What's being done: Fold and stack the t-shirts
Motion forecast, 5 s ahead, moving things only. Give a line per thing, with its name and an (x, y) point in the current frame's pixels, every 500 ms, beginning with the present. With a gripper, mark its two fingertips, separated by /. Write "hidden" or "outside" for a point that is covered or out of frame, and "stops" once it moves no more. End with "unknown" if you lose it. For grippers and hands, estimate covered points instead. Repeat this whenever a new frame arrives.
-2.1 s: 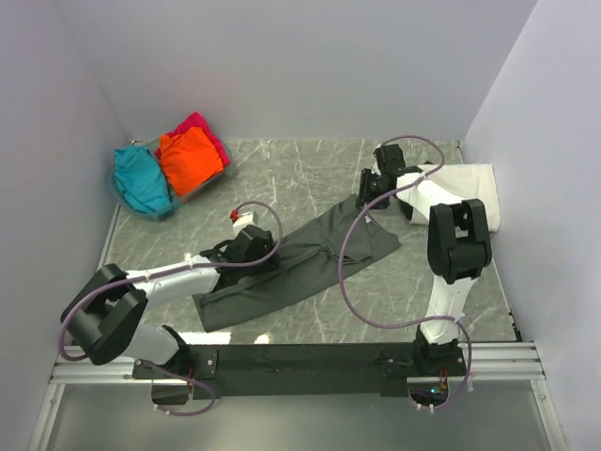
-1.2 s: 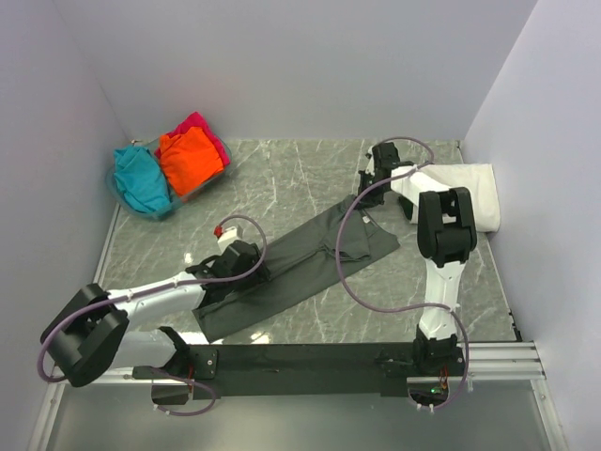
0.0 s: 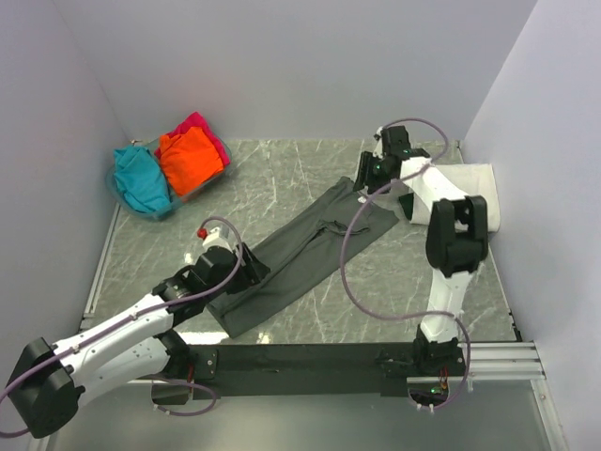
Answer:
dark grey t-shirt: (300, 256) (303, 254) (307, 250) (309, 245) (308, 243) (308, 243) (311, 243) (317, 240) (320, 237) stops
robot's left gripper: (250, 278)/(268, 270) (245, 293)/(265, 286) (266, 295)/(284, 289) (291, 307)/(306, 304) (295, 274)/(312, 273) (269, 300)/(289, 299) (286, 308)/(304, 309) (315, 309)/(333, 311) (326, 309)/(343, 311) (311, 278)/(332, 280) (275, 306)/(296, 305)
robot's right gripper: (353, 190)/(367, 192) (352, 218)/(366, 221) (346, 202)/(360, 205) (334, 181)/(347, 184) (345, 172)/(360, 174) (328, 226)/(343, 226) (327, 225)/(341, 226) (319, 211)/(333, 211) (317, 205)/(331, 205) (341, 226)/(357, 227) (344, 286)/(361, 287)

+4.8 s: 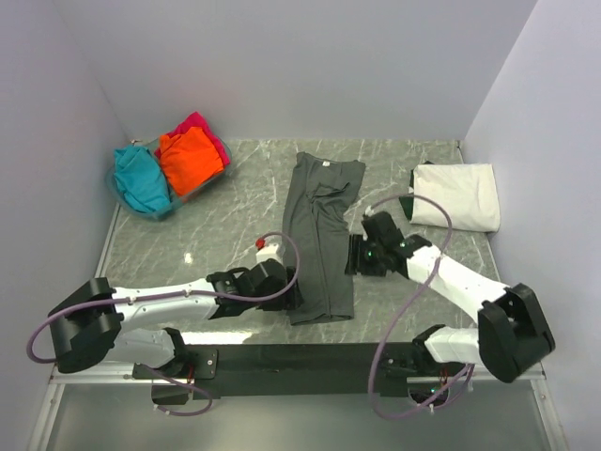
dark grey t-shirt: (320, 235) (320, 235) (320, 235) (320, 235) (321, 239) (324, 247) (324, 244) (325, 233) (325, 225) (325, 219) (325, 215)
robot's left gripper: (281, 301)/(302, 300) (276, 313)/(296, 312) (281, 316)/(299, 315) (288, 318)/(296, 317) (296, 319)/(296, 319) (293, 328)/(293, 328) (300, 322)/(300, 322) (309, 288)/(309, 288) (307, 255)/(307, 255) (303, 232)/(303, 232) (301, 220)/(301, 220)
robot's right gripper: (345, 272)/(362, 273) (345, 300)/(361, 302) (341, 310)/(357, 313) (339, 313)/(351, 315) (344, 321)/(344, 321) (344, 335)/(344, 335) (343, 317)/(343, 317) (345, 285)/(345, 285) (344, 256)/(344, 256) (345, 230)/(345, 230) (346, 220)/(346, 220)

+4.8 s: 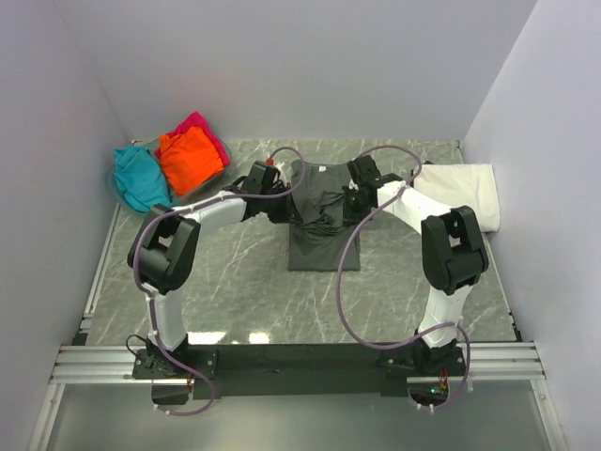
dark grey t-shirt: (325, 216) (325, 214) (325, 213) (325, 213) (325, 213) (326, 216) (325, 230) (321, 243) stops
robot's left gripper: (302, 220)/(302, 220) (298, 215)/(298, 215) (298, 213)/(298, 213) (283, 199)/(298, 196) (320, 236)/(333, 237) (320, 251)/(333, 253) (321, 269)/(333, 271) (311, 282)/(327, 286) (294, 272)/(315, 274) (270, 293)/(292, 293) (273, 291)/(292, 290)
robot's right gripper: (346, 224)/(346, 224) (348, 214)/(348, 214) (349, 215)/(349, 215) (346, 206)/(361, 207) (334, 223)/(347, 223) (322, 232)/(335, 233) (318, 222)/(331, 223) (324, 215)/(339, 215) (341, 264)/(357, 264) (342, 287)/(358, 289) (339, 293)/(355, 295)

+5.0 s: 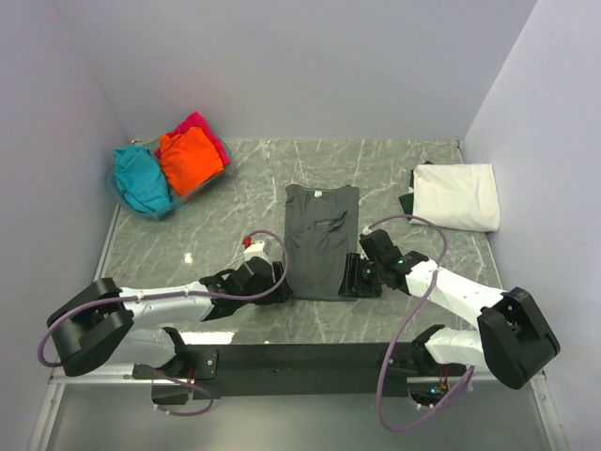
dark grey t-shirt: (321, 243) (321, 243) (321, 244) (323, 254) (324, 273) (321, 293) (318, 299) (317, 293) (316, 290) stops
robot's left gripper: (273, 292)/(291, 291) (278, 293)/(290, 292) (285, 293)/(285, 293) (286, 301)/(286, 301) (288, 317)/(288, 317) (287, 332)/(287, 332) (291, 327)/(291, 327) (294, 283)/(294, 283) (293, 267)/(293, 267) (298, 251)/(298, 251) (299, 252)/(299, 252)
robot's right gripper: (339, 293)/(355, 295) (340, 295)/(357, 297) (343, 298)/(348, 298) (349, 306)/(349, 306) (351, 323)/(351, 323) (355, 341)/(355, 341) (352, 330)/(352, 330) (357, 296)/(357, 296) (354, 279)/(354, 279) (356, 275)/(356, 275) (356, 272)/(364, 272)

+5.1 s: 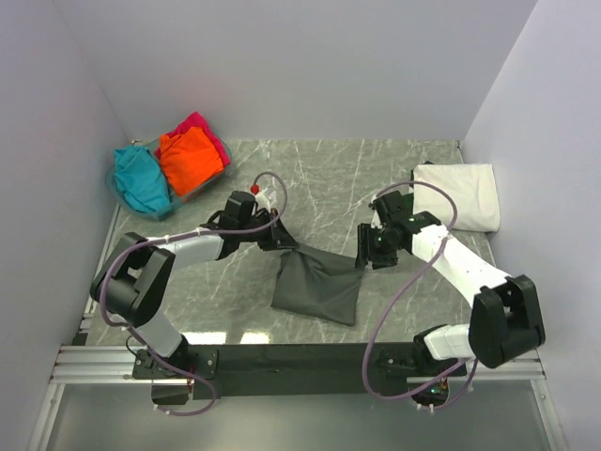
dark grey t-shirt: (318, 284) (316, 282) (316, 284) (311, 285) (309, 282) (309, 281) (309, 281) (310, 281) (309, 281) (316, 268) (332, 247)
robot's left gripper: (297, 245)/(298, 245) (290, 233)/(300, 232) (305, 273)/(316, 274) (293, 290)/(304, 289) (291, 285)/(303, 283) (292, 263)/(306, 262) (275, 290)/(288, 288) (278, 288)/(291, 286) (278, 288)/(292, 286) (279, 288)/(292, 286) (264, 268)/(279, 265)
robot's right gripper: (356, 267)/(372, 267) (346, 260)/(363, 260) (337, 280)/(353, 281) (333, 285)/(349, 287) (328, 274)/(344, 276) (334, 280)/(353, 282) (332, 289)/(350, 293) (321, 286)/(338, 291) (320, 287)/(329, 289) (318, 290)/(318, 290) (342, 247)/(343, 247)

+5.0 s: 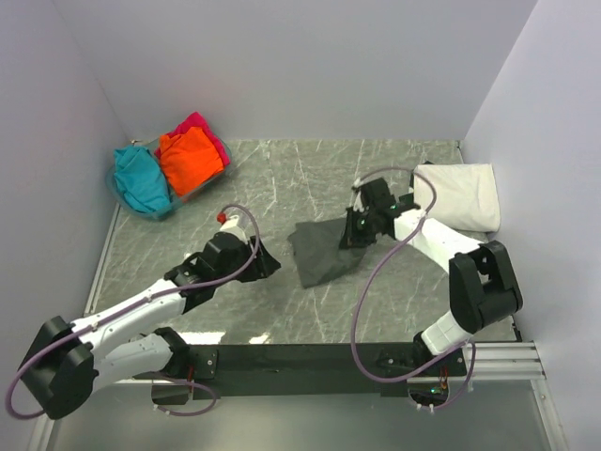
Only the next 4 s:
dark grey t-shirt: (328, 251) (379, 204) (412, 182) (439, 185) (442, 187) stops
robot's left gripper: (264, 267)/(279, 265) (249, 276)/(264, 272) (247, 281)/(262, 277) (248, 284)/(263, 280) (248, 283)/(263, 279) (241, 286)/(265, 279) (234, 271)/(260, 265) (228, 262)/(256, 256) (227, 259)/(256, 253)
robot's right gripper: (342, 247)/(343, 247) (379, 197)/(381, 197) (413, 169)/(416, 168) (446, 172)/(448, 173) (452, 178)/(455, 178) (445, 179)/(474, 184) (431, 180)/(462, 188) (361, 220)/(388, 219) (353, 247)/(377, 245)

